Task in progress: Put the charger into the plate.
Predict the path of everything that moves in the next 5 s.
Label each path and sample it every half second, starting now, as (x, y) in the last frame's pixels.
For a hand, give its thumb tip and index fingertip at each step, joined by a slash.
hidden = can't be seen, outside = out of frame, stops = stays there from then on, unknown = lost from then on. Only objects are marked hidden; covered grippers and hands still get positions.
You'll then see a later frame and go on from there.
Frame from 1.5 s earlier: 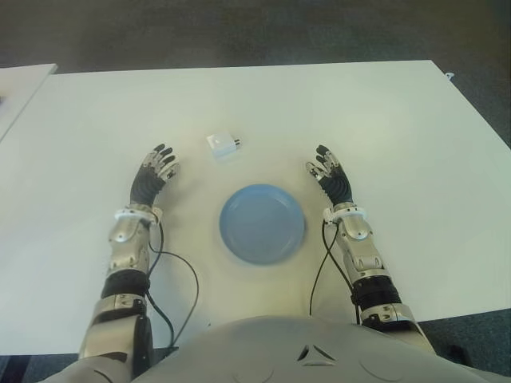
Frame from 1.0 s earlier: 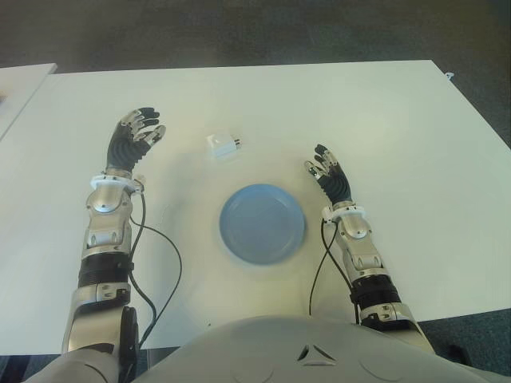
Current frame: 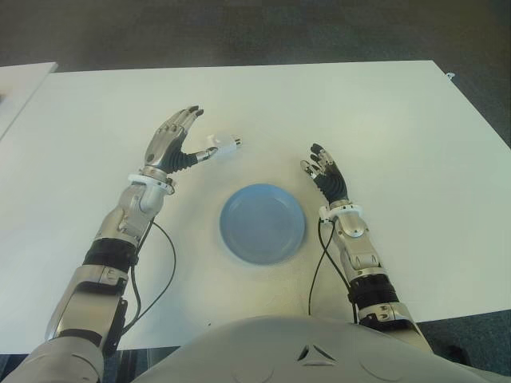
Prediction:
white charger: (223, 145) (223, 145) (223, 145) (223, 145) (224, 146) (223, 145) (222, 143) (221, 144) (219, 148) (209, 159) (193, 165)
left robot hand: (216, 148)/(203, 111) (225, 154)/(214, 118) (233, 160)/(225, 125) (236, 156)/(227, 124) (239, 161)/(229, 135) (242, 156)/(229, 132) (245, 151)/(230, 129) (244, 150)/(229, 129) (239, 157)/(226, 134) (226, 171)/(217, 147) (222, 171)/(212, 143)

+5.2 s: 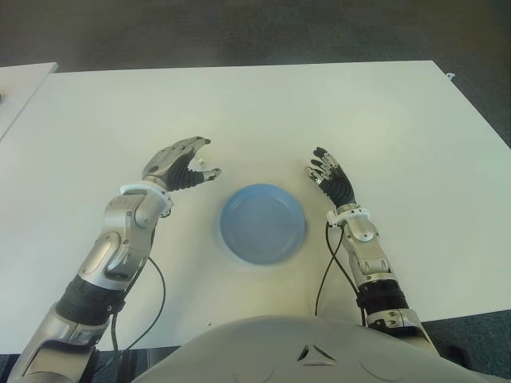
left robot hand: (220, 171)/(210, 141) (224, 172)/(214, 141) (225, 170)/(215, 139) (218, 166)/(205, 138) (213, 167)/(198, 142) (211, 169)/(197, 144) (209, 170)/(194, 145) (203, 170)/(188, 146) (196, 175)/(180, 150) (192, 179)/(174, 154) (192, 180)/(172, 157)

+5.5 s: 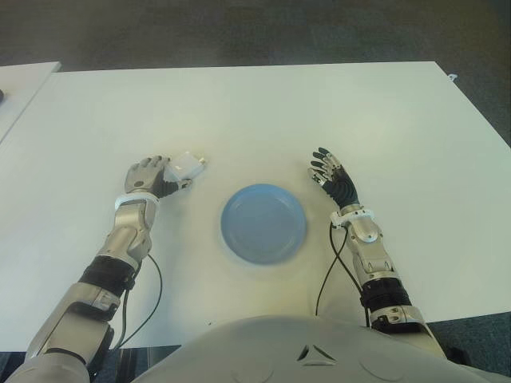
white charger: (187, 167) (189, 167) (192, 168) (194, 167) (194, 160) (193, 152) (201, 149) (220, 148) (251, 215) (269, 246) (272, 249)
blue plate: (263, 224) (263, 224) (263, 224) (263, 224) (263, 224) (263, 224) (263, 224) (263, 224) (261, 230) (263, 238) (264, 242)
left robot hand: (192, 181)/(169, 159) (197, 180)/(175, 158) (203, 178)/(180, 157) (208, 176)/(184, 155) (208, 168)/(183, 149) (209, 160)/(181, 144) (217, 158)/(189, 139) (235, 160)/(208, 135) (242, 176)/(225, 147) (247, 186)/(235, 156) (249, 194)/(239, 161)

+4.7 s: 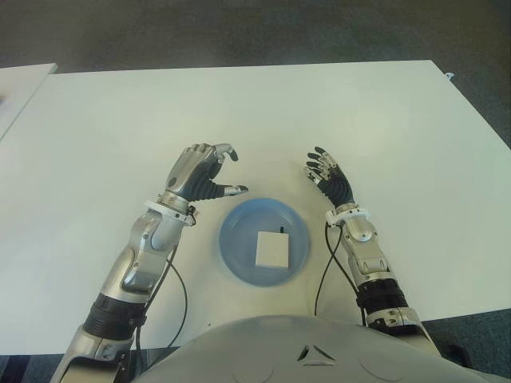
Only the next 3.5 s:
left robot hand: (248, 189)/(236, 160) (250, 197)/(241, 162) (249, 192)/(240, 154) (244, 177)/(232, 143) (233, 179)/(221, 146) (225, 179)/(208, 151) (218, 176)/(196, 150) (212, 170)/(183, 147)

